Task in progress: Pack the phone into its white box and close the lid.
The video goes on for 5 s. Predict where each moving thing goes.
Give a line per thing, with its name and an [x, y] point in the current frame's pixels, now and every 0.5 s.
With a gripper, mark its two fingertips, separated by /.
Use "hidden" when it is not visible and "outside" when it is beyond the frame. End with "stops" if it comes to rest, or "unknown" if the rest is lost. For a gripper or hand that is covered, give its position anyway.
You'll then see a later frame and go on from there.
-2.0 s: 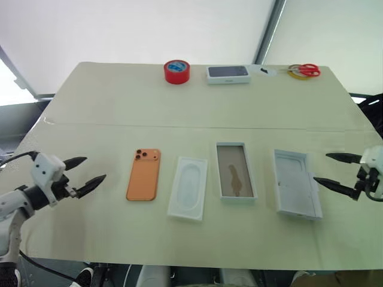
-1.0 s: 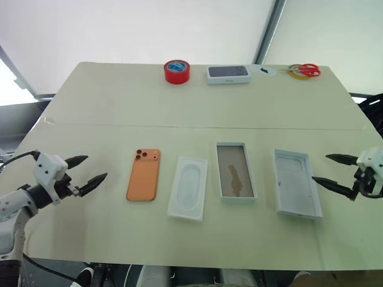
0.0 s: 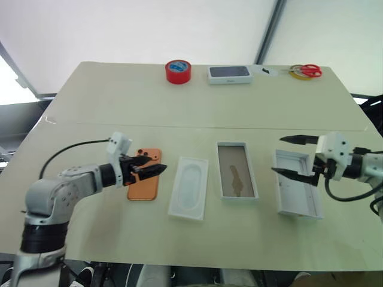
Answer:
white insert tray: [189, 188] [189, 188] [193, 187] [193, 185] [192, 170] [192, 153] [198, 144] [202, 146] [213, 152] [223, 157] [221, 157]
white box base with brown interior: [236, 172] [238, 172] [241, 172] [241, 172] [239, 172] [234, 170] [221, 160] [219, 160] stops
left gripper: [152, 158]/[167, 166] [179, 182]/[183, 182] [190, 182]/[194, 181] [183, 183]/[186, 182] [179, 170]/[181, 169] [179, 157]/[181, 156] [184, 149]/[186, 148] [189, 150]/[191, 149] [202, 154]/[205, 152] [215, 155]/[218, 154] [184, 148]/[191, 154]
right gripper: [279, 139]/[271, 168] [262, 149]/[258, 181] [260, 148]/[257, 179] [258, 149]/[255, 180] [243, 170]/[243, 193] [227, 195]/[227, 198] [212, 183]/[212, 186] [225, 170]/[226, 185] [246, 156]/[242, 173] [248, 155]/[244, 172] [230, 157]/[228, 167]

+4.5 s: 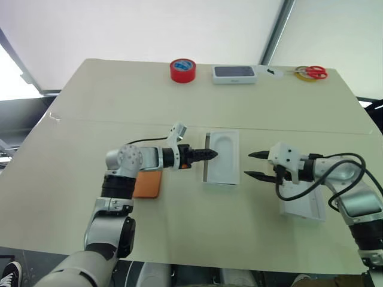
white insert tray: [223, 157] [221, 157] [218, 157] [215, 159] [213, 164] [215, 173] [214, 175] stops
white box base with brown interior: [219, 161] [218, 161] [216, 160] [213, 161] [213, 166] [215, 175] [214, 177] stops
left gripper: [215, 155]/[218, 154] [184, 148]/[191, 154] [153, 141]/[163, 154] [149, 139]/[160, 152] [148, 138]/[158, 150] [141, 143]/[151, 154] [125, 158]/[135, 163] [121, 173]/[127, 172] [136, 172]/[142, 169] [149, 172]/[155, 168] [151, 173]/[154, 171]
right gripper: [248, 155]/[244, 172] [230, 157]/[228, 167] [211, 159]/[212, 161] [204, 162]/[205, 163] [202, 157]/[202, 158] [195, 160]/[195, 162] [174, 156]/[175, 157] [161, 165]/[162, 166] [161, 168]/[161, 170] stops

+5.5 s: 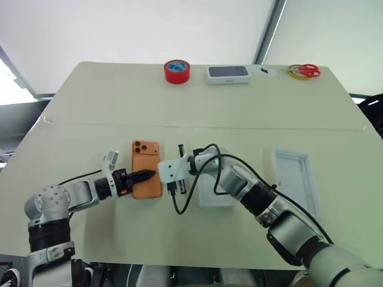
orange phone: [147, 169] [147, 166] [151, 158] [155, 157] [156, 158] [168, 142] [179, 144] [193, 155] [199, 157] [203, 157] [203, 157]
white insert tray: [215, 176] [216, 176] [214, 176] [215, 176] [210, 174] [205, 158] stops
white box base with brown interior: [215, 178] [216, 178] [214, 178] [215, 178] [210, 176] [205, 160] stops
left gripper: [153, 173]/[156, 172] [154, 170]/[157, 167] [159, 162]/[162, 160] [163, 162]/[166, 160] [163, 163]/[166, 160] [175, 147]/[178, 145] [186, 149]/[188, 147] [200, 157]/[203, 155] [210, 159]/[213, 158] [209, 155]/[214, 154] [203, 155]/[208, 153]
right gripper: [160, 170]/[160, 172] [170, 157]/[171, 179] [213, 193]/[218, 215] [214, 200]/[217, 215] [214, 202]/[214, 205] [203, 186]/[203, 189] [208, 170]/[208, 190] [232, 157]/[230, 176] [233, 153]/[230, 171] [231, 152]/[228, 170] [230, 149]/[227, 167]

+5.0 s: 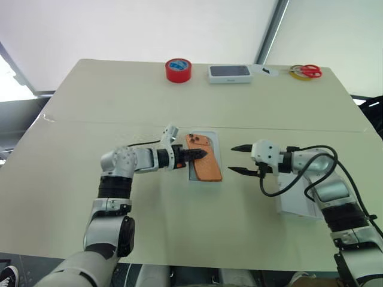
orange phone: [203, 157] [204, 156] [202, 154] [205, 154] [205, 156] [205, 156] [205, 156] [222, 167] [237, 177] stops
white insert tray: [205, 157] [205, 157] [205, 157] [205, 157] [205, 157] [205, 157] [205, 157] [222, 168] [238, 178] stops
white box base with brown interior: [205, 159] [205, 159] [205, 159] [205, 159] [205, 159] [205, 159] [205, 159] [222, 170] [238, 179] stops
white box lid with orange phone picture: [297, 184] [297, 184] [297, 184] [297, 184] [297, 184] [297, 184] [297, 184] [300, 185] [302, 187] [302, 187] [316, 191]
left gripper: [203, 155]/[208, 153] [203, 155]/[207, 153] [202, 154]/[205, 152] [205, 154]/[208, 152] [194, 150]/[199, 149] [181, 146]/[185, 146] [174, 143]/[177, 144] [196, 159]/[198, 160] [217, 172]/[218, 173] [218, 170]/[220, 172] [193, 153]/[196, 155]
right gripper: [230, 149]/[227, 167] [230, 148]/[227, 166] [229, 147]/[226, 165] [229, 146]/[226, 165] [229, 149]/[227, 162] [229, 151]/[228, 159] [229, 152]/[229, 155] [241, 162]/[241, 165] [253, 173]/[253, 176] [256, 175]/[256, 176] [276, 185]/[276, 187]

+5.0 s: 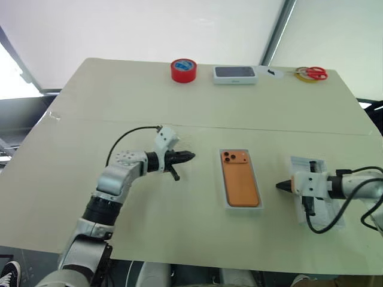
white box lid with orange phone picture: [316, 191] [317, 192] [317, 191] [315, 189] [310, 184] [305, 179] [279, 154] [232, 121] [213, 146] [209, 172] [218, 175]
left gripper: [193, 153]/[196, 155] [170, 157]/[177, 170] [163, 155]/[169, 180] [165, 156]/[170, 182] [167, 155]/[172, 181] [169, 155]/[175, 180] [168, 154]/[174, 174] [166, 149]/[175, 170] [169, 157]/[171, 158] [189, 169]/[191, 171] [206, 171]/[208, 173]
right gripper: [276, 185]/[276, 187] [282, 166]/[279, 178] [298, 172]/[283, 184] [298, 187]/[283, 194] [292, 182]/[281, 186] [286, 177]/[279, 178] [263, 153]/[259, 153] [225, 122]/[221, 120] [210, 143]/[206, 142] [205, 166]/[201, 164] [220, 162]/[216, 162]

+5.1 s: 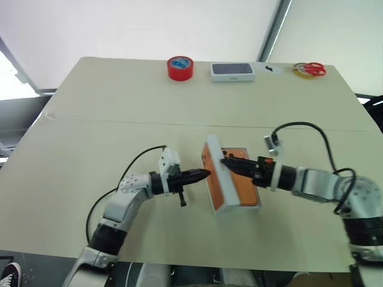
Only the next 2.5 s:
white box lid with orange phone picture: [220, 174] [237, 179] [241, 179] [245, 177] stops
left gripper: [209, 171]/[211, 173] [212, 176]/[214, 178] [212, 173]/[214, 175] [219, 157]/[221, 158] [218, 156]/[220, 157] [223, 155]/[224, 156]
right gripper: [224, 160]/[220, 160] [260, 152]/[257, 150] [259, 157]/[257, 157] [251, 164]/[250, 165] [252, 166]/[251, 167] [254, 167]/[253, 169]

